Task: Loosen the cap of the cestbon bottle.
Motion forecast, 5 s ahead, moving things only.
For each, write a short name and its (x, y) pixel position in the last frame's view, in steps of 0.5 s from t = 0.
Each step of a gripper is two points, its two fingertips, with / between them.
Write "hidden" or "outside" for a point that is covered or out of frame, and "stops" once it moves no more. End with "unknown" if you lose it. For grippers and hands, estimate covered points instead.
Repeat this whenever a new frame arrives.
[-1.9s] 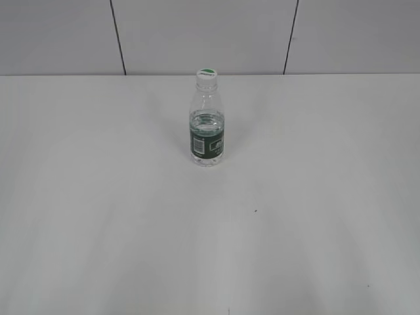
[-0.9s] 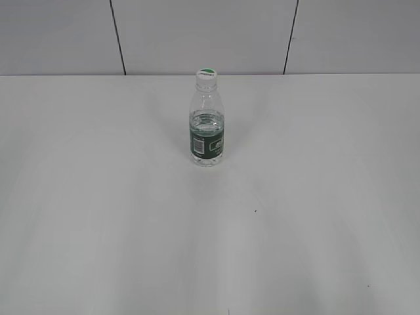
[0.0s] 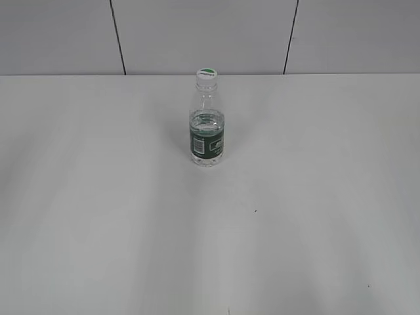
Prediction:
robot's left gripper: outside (39, 35)/(78, 51) (64, 41)/(98, 51) (124, 96)/(150, 109) (165, 136)/(185, 153) (167, 128)/(187, 145) (170, 118)/(193, 136) (184, 127)/(205, 145) (207, 123)/(228, 141) (208, 119)/(229, 136) (209, 115)/(231, 130)

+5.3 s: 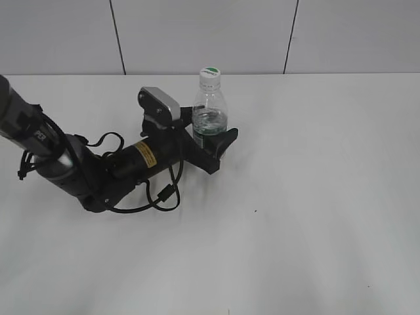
clear water bottle with green label: (210, 121) (212, 124) (213, 126) (215, 129) (214, 136) (221, 163) (219, 165) stops
white and green bottle cap: (210, 75) (213, 79) (217, 82) (220, 86) (222, 91) (231, 117) (224, 116) stops
robot's left gripper: (212, 115)/(234, 130) (214, 119)/(235, 134) (217, 119)/(232, 129) (222, 127)/(236, 141) (223, 136)/(235, 154) (230, 160)/(240, 180) (226, 162)/(237, 179) stops

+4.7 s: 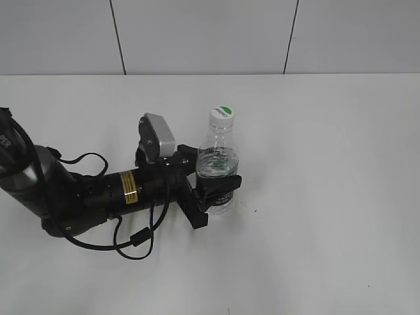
white and green bottle cap: (222, 116) (222, 116) (222, 116) (222, 116) (222, 116) (222, 116) (222, 116) (222, 116) (222, 116) (223, 113) (255, 100)
robot's right gripper: outside outside (299, 37)/(339, 34) (234, 91)/(271, 85) (207, 110)/(243, 103) (204, 114)/(239, 106) (206, 118)/(238, 111) (214, 116)/(231, 112) (219, 119)/(227, 108) (233, 119)/(225, 103) (229, 100)/(220, 83)

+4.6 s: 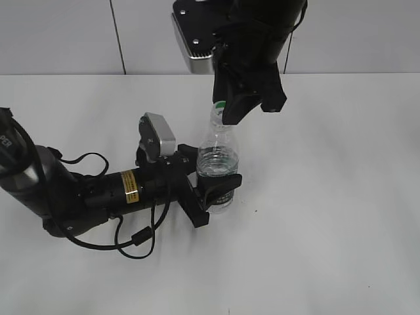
white and green bottle cap: (223, 112) (263, 97) (303, 81) (334, 78) (329, 124) (324, 169) (321, 185) (319, 185) stops
robot's left gripper: (225, 161)/(237, 177) (226, 161)/(237, 177) (226, 161)/(237, 177) (225, 160)/(236, 176) (224, 159)/(236, 175) (224, 159)/(236, 175) (224, 159)/(236, 174) (224, 158)/(236, 174) (224, 158)/(236, 174) (220, 161)/(236, 181) (222, 144)/(239, 165)
robot's right gripper: (234, 118)/(225, 103) (227, 89)/(220, 71) (270, 51)/(289, 43) (332, 96)/(352, 90) (324, 168)/(340, 163) (315, 188)/(330, 183) (313, 186)/(329, 181) (310, 187)/(331, 179) (310, 194)/(339, 183) stops

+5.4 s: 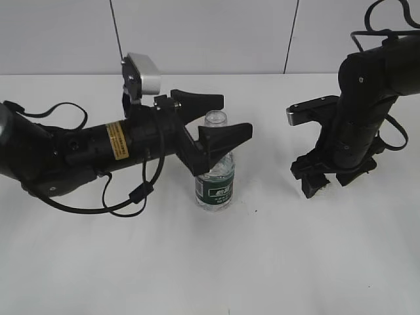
robot's left gripper: (228, 107)/(246, 127) (212, 42)/(235, 53) (84, 48)/(116, 45) outside/(20, 119) outside/(9, 132) outside/(8, 143) outside outside outside stops
robot's right gripper: (310, 194)/(339, 183) (312, 192)/(342, 181) (328, 166)/(361, 155) (343, 179)/(378, 167) (377, 174)/(415, 168) (388, 178)/outside (419, 140)/outside outside outside stops

